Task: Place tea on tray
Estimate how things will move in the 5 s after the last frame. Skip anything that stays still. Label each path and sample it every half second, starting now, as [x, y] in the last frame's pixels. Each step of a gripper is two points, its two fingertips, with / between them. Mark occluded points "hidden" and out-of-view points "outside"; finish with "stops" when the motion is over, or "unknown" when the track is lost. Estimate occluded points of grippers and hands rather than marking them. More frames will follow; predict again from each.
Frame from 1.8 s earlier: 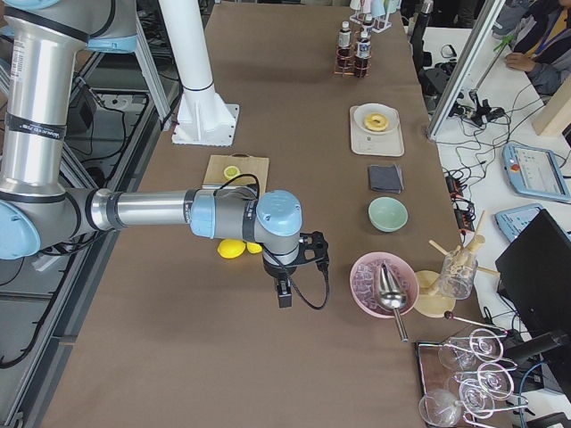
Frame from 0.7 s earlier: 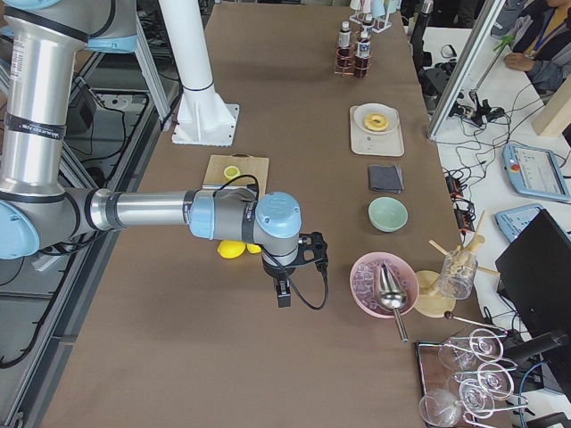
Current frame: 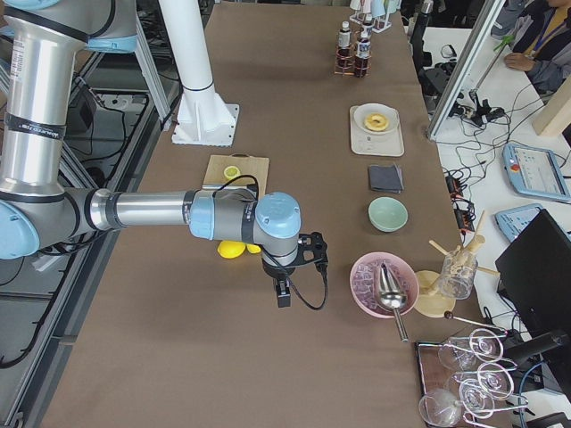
robot's left gripper: outside outside outside outside outside outside outside outside/[316, 2] [328, 3]/[325, 10] [338, 15]/[336, 23] [344, 19]/[342, 27]

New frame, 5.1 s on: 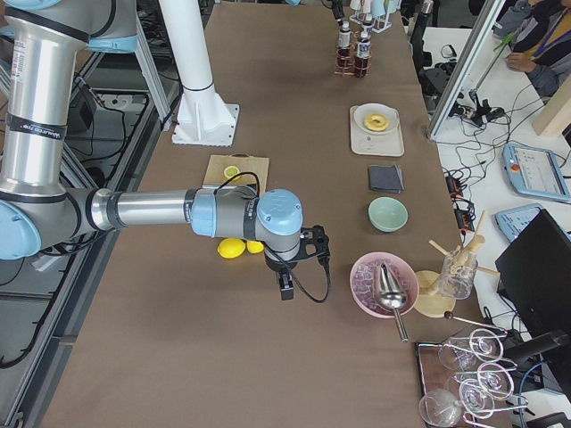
dark tea bottle with white cap: [344, 45] [344, 45] [344, 45] [344, 45] [345, 35] [342, 31] [337, 30] [331, 30] [322, 56] [313, 94] [309, 102]
robot's left gripper: [345, 20]/[343, 28] [347, 22]/[346, 28] [346, 24]/[345, 30] [346, 26]/[346, 29] [348, 18]/[348, 21] outside/[350, 3] outside [330, 12]/[330, 15] [318, 49]/[318, 53] [314, 78]/[314, 82] [310, 85]/[311, 89]

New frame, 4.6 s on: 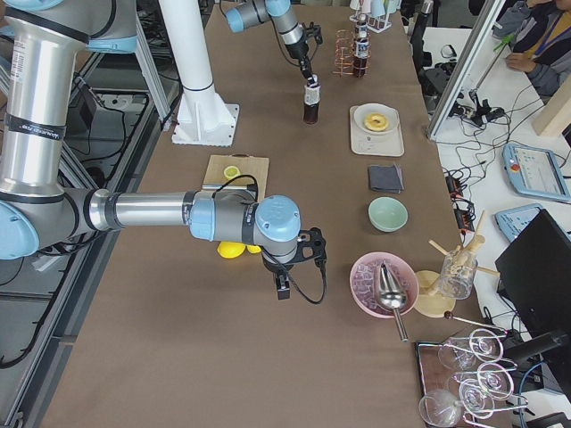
robot's left gripper: [313, 80]/[314, 85] [310, 85]/[310, 90] [308, 87]/[308, 91] [308, 87]/[308, 91] [308, 87]/[308, 92] [307, 88]/[307, 92] [306, 87]/[306, 93] [305, 75]/[305, 86] [316, 55]/[315, 67] [327, 36]/[325, 47] [333, 23]/[330, 33]
robot's right gripper: [277, 260]/[282, 291] [277, 259]/[282, 291] [277, 259]/[282, 291] [277, 259]/[282, 291] [276, 260]/[281, 291] [276, 261]/[281, 292] [277, 260]/[281, 292] [285, 245]/[289, 276] [309, 195]/[314, 221] [315, 139]/[318, 161] [298, 95]/[298, 114]

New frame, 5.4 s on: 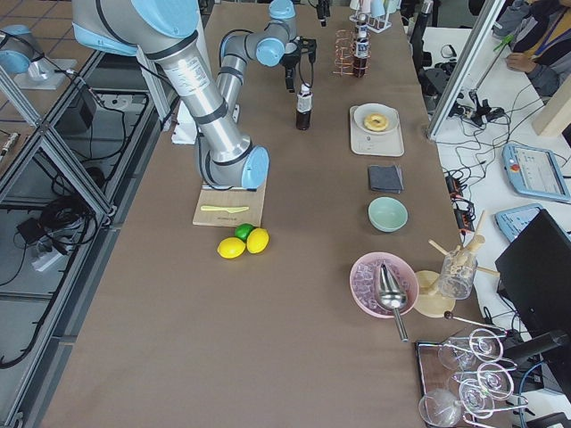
dark tea bottle with white cap: [303, 108] [303, 108] [303, 108] [303, 108] [303, 108] [313, 110] [337, 116] [360, 122] [373, 126] [383, 130] [385, 130]
robot's left gripper: [329, 19]/[325, 28] [326, 18]/[322, 26] [326, 18]/[322, 26] [326, 18]/[322, 26] [326, 18]/[322, 26] [326, 18]/[322, 27] [323, 14]/[320, 22] [311, 8]/[308, 12] stops
robot's right gripper: [294, 77]/[293, 93] [295, 79]/[294, 93] [301, 84]/[300, 96] [304, 84]/[303, 95] [306, 86]/[306, 94] [308, 87]/[308, 92] [323, 85]/[323, 90] [361, 96]/[361, 102] [384, 106]/[384, 111] [391, 108]/[391, 114] [390, 99]/[390, 112]

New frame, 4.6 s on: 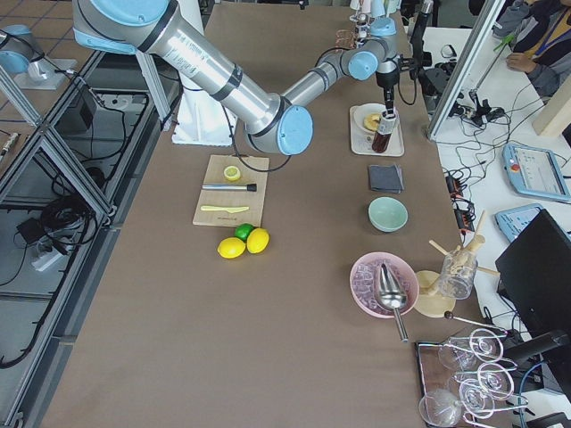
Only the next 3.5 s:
robot's left gripper: [308, 7]/[304, 11] [308, 7]/[304, 12] [310, 5]/[307, 10] outside outside stops
robot's right gripper: [391, 108]/[391, 114] [388, 97]/[389, 111] [369, 112]/[370, 130] [342, 158]/[347, 178] [312, 210]/[319, 236] [285, 251]/[292, 280] [280, 255]/[287, 284] [281, 253]/[288, 283]

